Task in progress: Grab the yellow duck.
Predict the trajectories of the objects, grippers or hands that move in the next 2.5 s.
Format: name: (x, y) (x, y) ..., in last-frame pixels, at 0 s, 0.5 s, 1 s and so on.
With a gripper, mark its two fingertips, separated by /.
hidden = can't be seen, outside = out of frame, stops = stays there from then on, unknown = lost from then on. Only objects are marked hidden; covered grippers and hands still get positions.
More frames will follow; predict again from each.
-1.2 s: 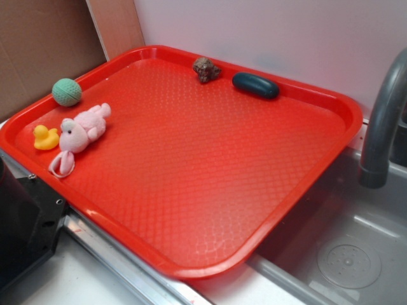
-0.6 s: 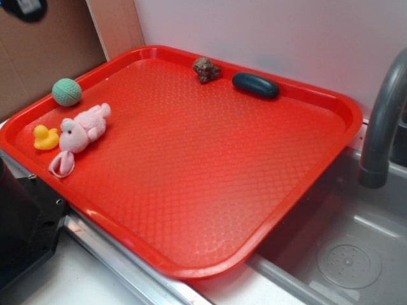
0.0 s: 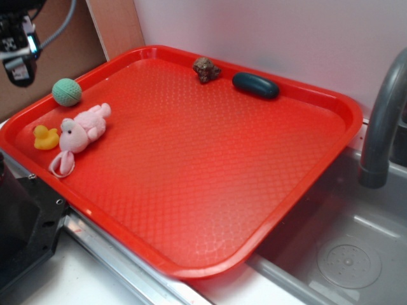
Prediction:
yellow rubber duck: (46, 138) (46, 138) (46, 138) (46, 139) hidden (29, 52)
robot's right gripper: (38, 61)/(37, 80) (34, 99)/(41, 126) (45, 125)/(52, 152) (47, 136)/(53, 157) (36, 136)/(44, 156) (35, 72)/(56, 82)

